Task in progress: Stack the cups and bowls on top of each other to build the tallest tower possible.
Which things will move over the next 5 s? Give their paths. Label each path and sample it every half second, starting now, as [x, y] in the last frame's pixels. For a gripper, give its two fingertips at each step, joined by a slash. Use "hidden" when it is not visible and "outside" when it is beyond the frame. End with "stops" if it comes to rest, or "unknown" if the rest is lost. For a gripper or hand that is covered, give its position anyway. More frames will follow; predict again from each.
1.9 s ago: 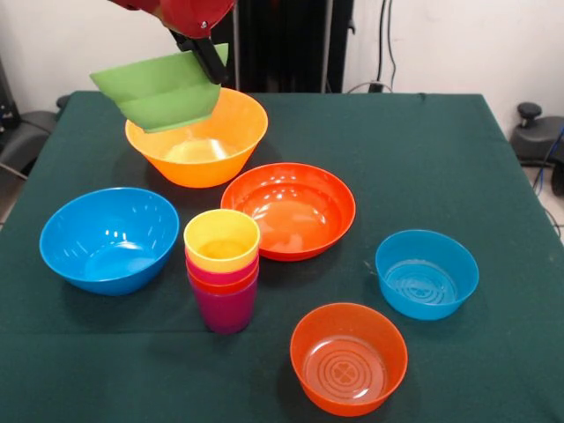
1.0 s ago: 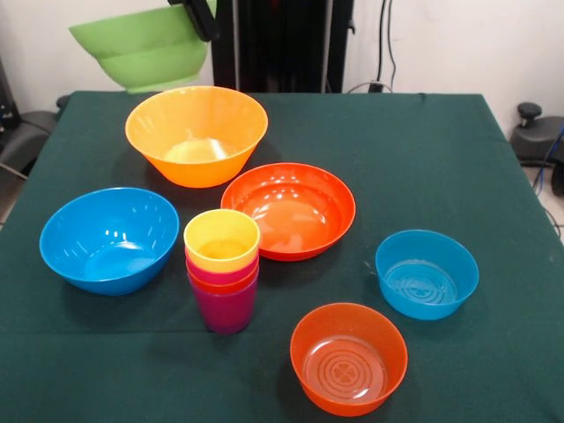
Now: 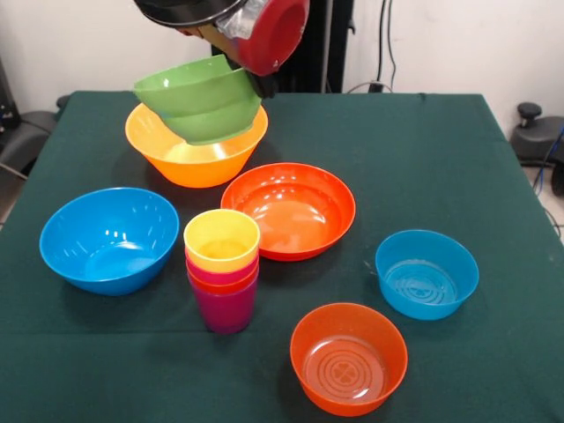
green bowl: [200, 100] [186, 106] [171, 122] [166, 152] [179, 186] [188, 203] [187, 209] [197, 223] [223, 236] [224, 227] [225, 209]
gripper: [257, 93]/[257, 93] [254, 101]/[254, 101] [225, 114]/[225, 114] [227, 159]/[227, 159] [244, 199]/[244, 199] [254, 211]/[254, 211] [249, 215]/[249, 215] [258, 231]/[258, 231] [282, 239]/[282, 239] [287, 235]/[287, 235] [281, 220]/[281, 220]

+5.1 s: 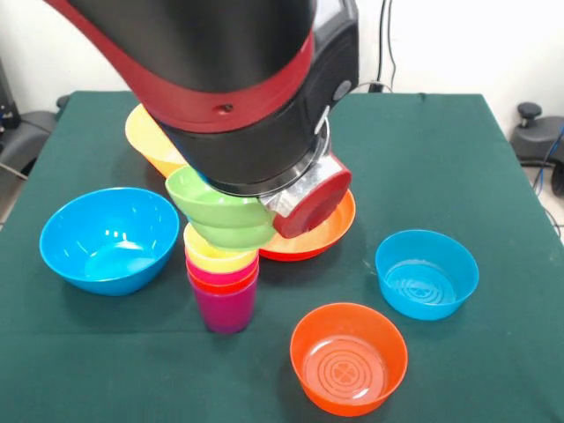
green bowl: [226, 205] [241, 195] [229, 189] [202, 202] [193, 214] [202, 216] [222, 213] [221, 202] [217, 188] [241, 170] [229, 179]
gripper: [284, 217]/[284, 217] [295, 208]/[295, 208] [285, 201]/[285, 201] [251, 216]/[251, 216] [238, 233]/[238, 233] [249, 233]/[248, 233] [275, 227]/[275, 227] [277, 216]/[277, 216] [268, 201]/[268, 201] [289, 184]/[289, 184] [281, 191]/[281, 191]

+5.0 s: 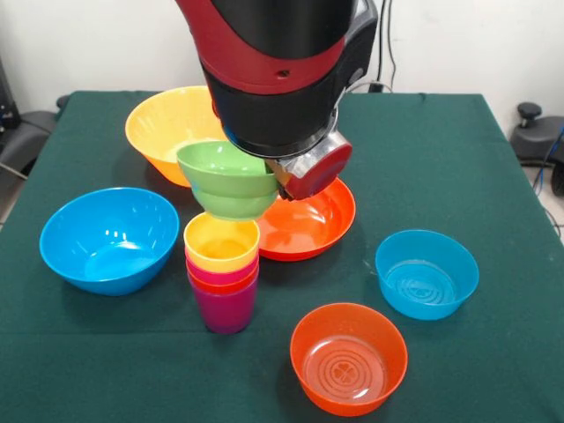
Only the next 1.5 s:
green bowl: [229, 179] [219, 188] [212, 181] [211, 185]
gripper: [281, 191]/[281, 191] [268, 201]/[268, 201] [259, 195]/[259, 195] [257, 198]/[257, 198]

